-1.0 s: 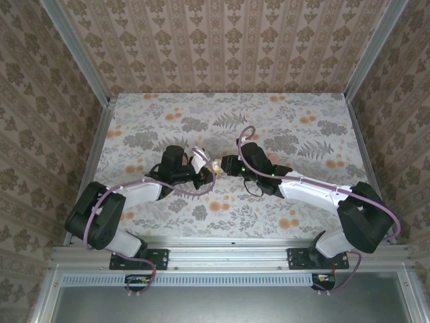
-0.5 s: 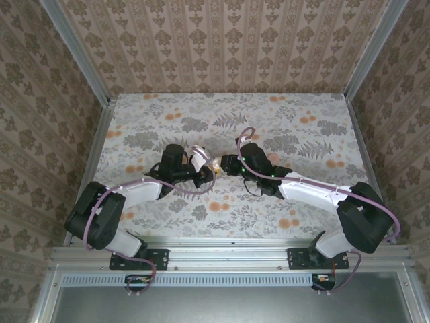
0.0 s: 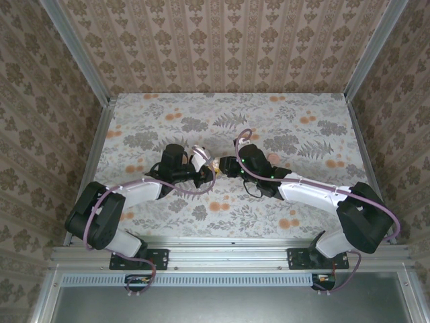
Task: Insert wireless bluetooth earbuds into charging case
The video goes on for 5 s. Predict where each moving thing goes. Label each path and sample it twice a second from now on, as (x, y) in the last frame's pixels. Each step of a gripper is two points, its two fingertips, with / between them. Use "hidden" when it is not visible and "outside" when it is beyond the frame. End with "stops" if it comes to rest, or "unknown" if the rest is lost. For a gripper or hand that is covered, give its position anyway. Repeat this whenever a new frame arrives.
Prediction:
white round earbud charging case: (216, 164) (216, 163) (216, 163) (217, 162) (218, 162) (219, 162) (222, 164) (225, 166) (226, 167) (227, 169) (240, 163)
robot's left gripper: (218, 167)/(220, 170) (218, 167)/(220, 170) (219, 166)/(220, 168) (219, 166)/(221, 169) (219, 166)/(221, 169) (219, 166)/(220, 169) (221, 167)/(222, 170) (225, 169)/(226, 172) (226, 170)/(227, 173) (226, 170)/(227, 174) (244, 164)/(246, 166)
robot's right gripper: (220, 160)/(225, 160) (220, 158)/(227, 157) (221, 156)/(227, 155) (220, 154)/(228, 151) (228, 153)/(238, 147) (232, 162)/(242, 150) (234, 176)/(240, 159) (227, 180)/(229, 163) (227, 179)/(228, 161) (232, 182)/(233, 165) (255, 160)/(266, 151)

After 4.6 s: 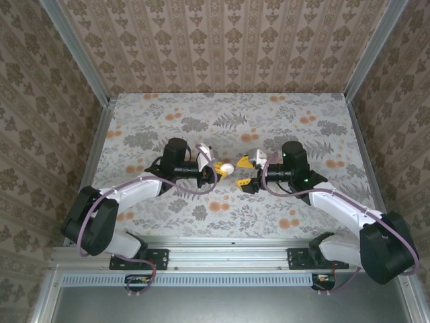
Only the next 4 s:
white round earbud charging case: (227, 169) (243, 161) (255, 156) (253, 162) stops
robot's left gripper: (226, 170)/(227, 173) (250, 162)/(252, 164) (255, 160)/(257, 159) (253, 166)/(258, 164) (225, 160)/(245, 158) (133, 159)/(158, 156) (123, 167)/(147, 164) (124, 156)/(148, 153) (125, 156)/(148, 153)
robot's right gripper: (235, 182)/(237, 165) (266, 157)/(279, 152) (278, 160)/(291, 161) (277, 160)/(289, 161) (280, 155)/(296, 157) (290, 152)/(313, 153) (286, 151)/(308, 150) stops

